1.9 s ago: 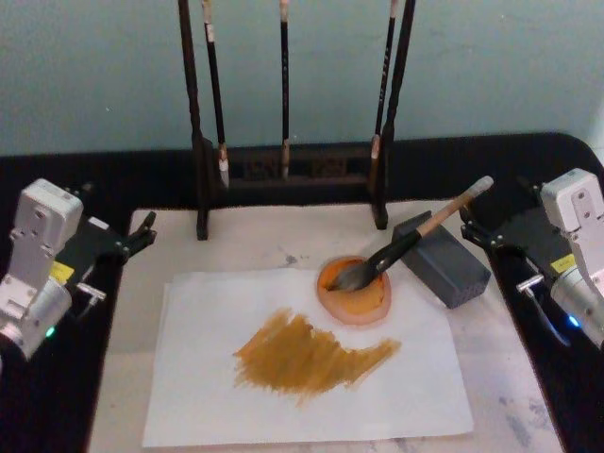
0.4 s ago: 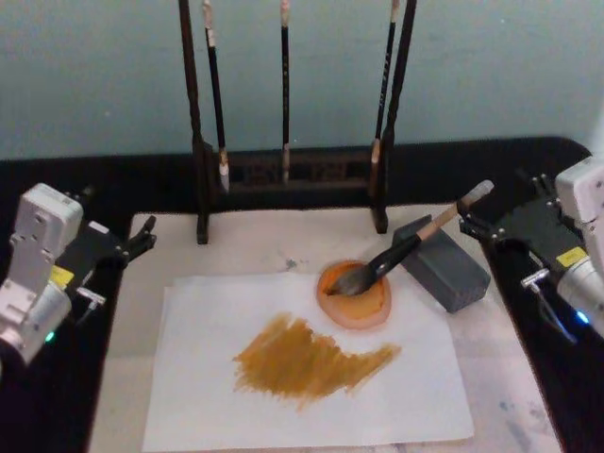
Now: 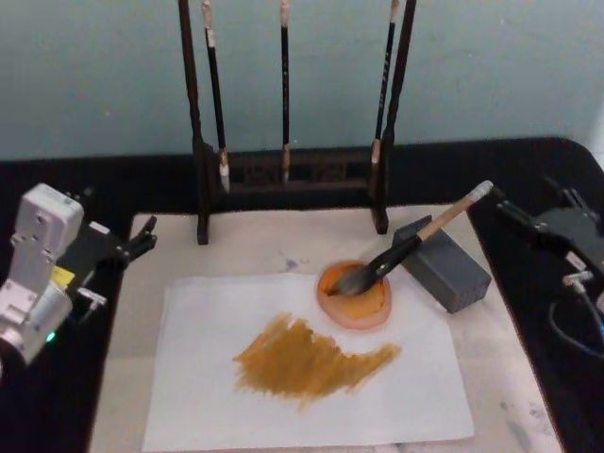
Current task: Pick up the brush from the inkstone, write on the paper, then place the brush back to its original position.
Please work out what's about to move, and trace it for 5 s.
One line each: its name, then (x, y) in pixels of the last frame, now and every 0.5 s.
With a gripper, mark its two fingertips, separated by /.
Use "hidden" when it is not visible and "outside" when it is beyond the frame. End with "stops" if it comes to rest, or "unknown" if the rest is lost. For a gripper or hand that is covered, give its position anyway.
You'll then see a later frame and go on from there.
large calligraphy brush with wooden handle: (405, 242) (405, 242) (405, 242) (405, 242) (405, 242) (405, 241) (406, 239) (406, 222) (406, 205) (365, 198) (327, 228)
robot's right gripper: (492, 186)/(543, 175) (530, 197)/(551, 225) (473, 179)/(489, 210) (459, 167)/(475, 197) (460, 170)/(472, 195) (464, 179)/(470, 189) (466, 179)/(469, 184) (468, 151)/(471, 156) (468, 108)/(473, 111) (373, 99)/(381, 94) (304, 148)/(311, 139)

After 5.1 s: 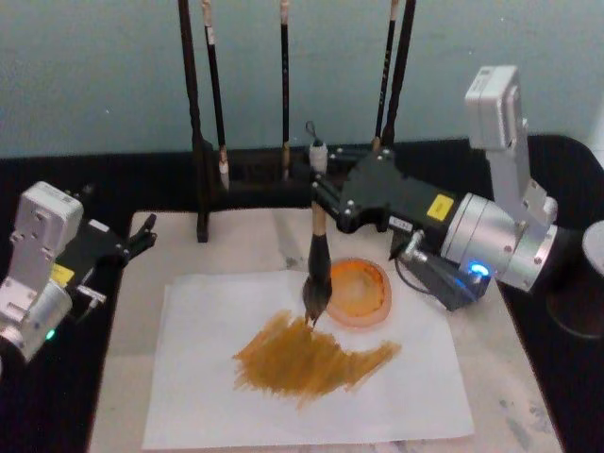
large calligraphy brush with wooden handle: (319, 236) (310, 271) (330, 276) (340, 264) (333, 256) (335, 260) (338, 265) (327, 263) (306, 266) (298, 269) (315, 261)
robot's right gripper: (297, 160)/(304, 151) (286, 197)/(293, 188) (309, 206)/(316, 197) (328, 193)/(335, 184) (296, 183)/(304, 174) (280, 206)/(286, 197) (315, 201)/(322, 192) (316, 185)/(324, 177) (281, 197)/(288, 187) (276, 199)/(283, 190) (295, 189)/(303, 180)

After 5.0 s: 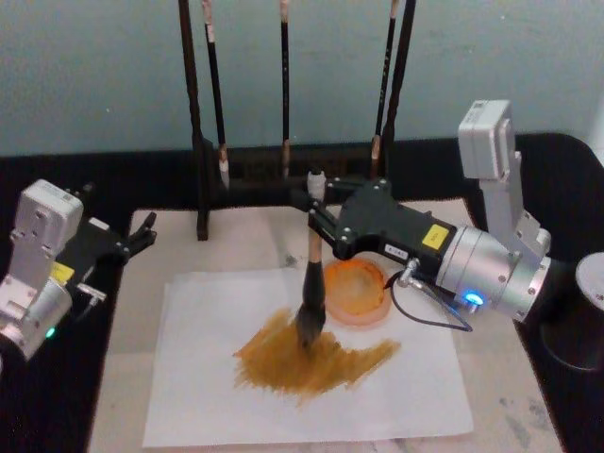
large calligraphy brush with wooden handle: (315, 261) (355, 235) (394, 208) (413, 213) (412, 231) (408, 241) (406, 240) (405, 239) (404, 241) stops
robot's right gripper: (295, 189)/(303, 180) (350, 154)/(358, 148) (420, 116)/(427, 115) (478, 134)/(480, 140) (474, 173)/(475, 179) (470, 183)/(472, 189) (468, 185)/(470, 192) (466, 183)/(468, 189) (464, 178)/(469, 193) (461, 170)/(471, 201) (461, 169)/(472, 203)

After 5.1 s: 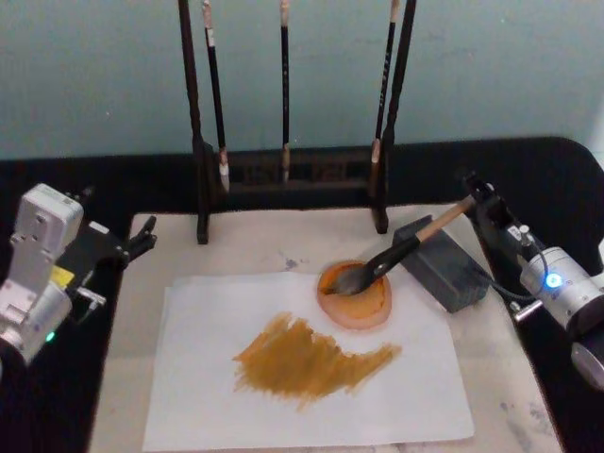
robot's right gripper: (461, 167)/(473, 201) (496, 167)/(529, 190) (452, 193)/(511, 171) (448, 200)/(505, 181) stops

